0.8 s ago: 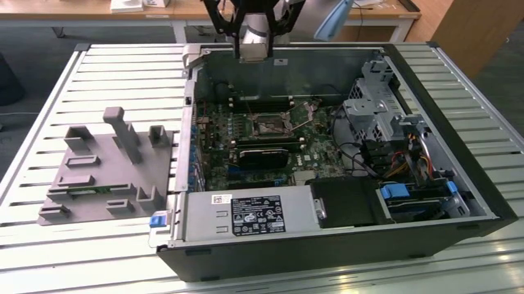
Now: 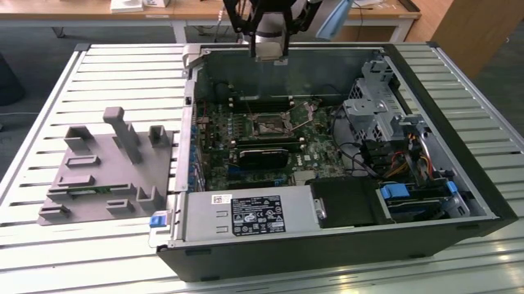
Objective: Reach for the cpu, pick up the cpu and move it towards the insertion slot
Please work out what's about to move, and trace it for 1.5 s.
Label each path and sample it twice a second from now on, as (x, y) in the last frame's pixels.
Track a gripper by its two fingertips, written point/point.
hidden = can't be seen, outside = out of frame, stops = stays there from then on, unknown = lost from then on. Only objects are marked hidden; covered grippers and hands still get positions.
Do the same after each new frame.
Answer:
silver cpu: (269, 51) (277, 49) (280, 48) (282, 48)
gripper: (282, 53)/(255, 54) (289, 52)/(263, 53) stops

